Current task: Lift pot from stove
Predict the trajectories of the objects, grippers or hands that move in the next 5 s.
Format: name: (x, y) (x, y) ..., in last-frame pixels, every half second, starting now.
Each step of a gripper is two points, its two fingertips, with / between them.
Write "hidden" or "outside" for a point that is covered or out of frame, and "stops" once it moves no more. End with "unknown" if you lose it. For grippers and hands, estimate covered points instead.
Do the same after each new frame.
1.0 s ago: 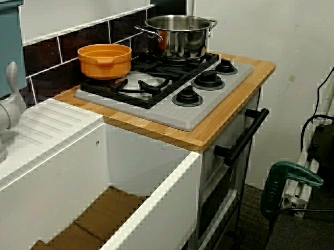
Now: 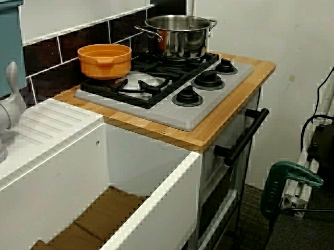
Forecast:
orange pot: (105, 61) (105, 61) (105, 61) (105, 61) (105, 61) (105, 61) (105, 61) (105, 61) (105, 62) (105, 64) (108, 46)
black gripper: outside outside (101, 15)/(131, 22) (106, 27)/(136, 34) (111, 39)/(141, 46) (114, 50)/(145, 57) (110, 53)/(140, 61) (112, 60)/(142, 67) (116, 64)/(141, 70) (124, 64)/(134, 67) (129, 44)/(136, 47)

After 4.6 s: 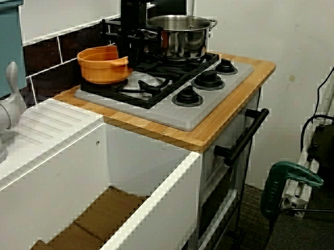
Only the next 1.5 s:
orange pot: (105, 65) (108, 41) (111, 27) hidden
black gripper: (126, 64)/(133, 67) (130, 39)/(137, 43) (133, 25)/(140, 28) outside

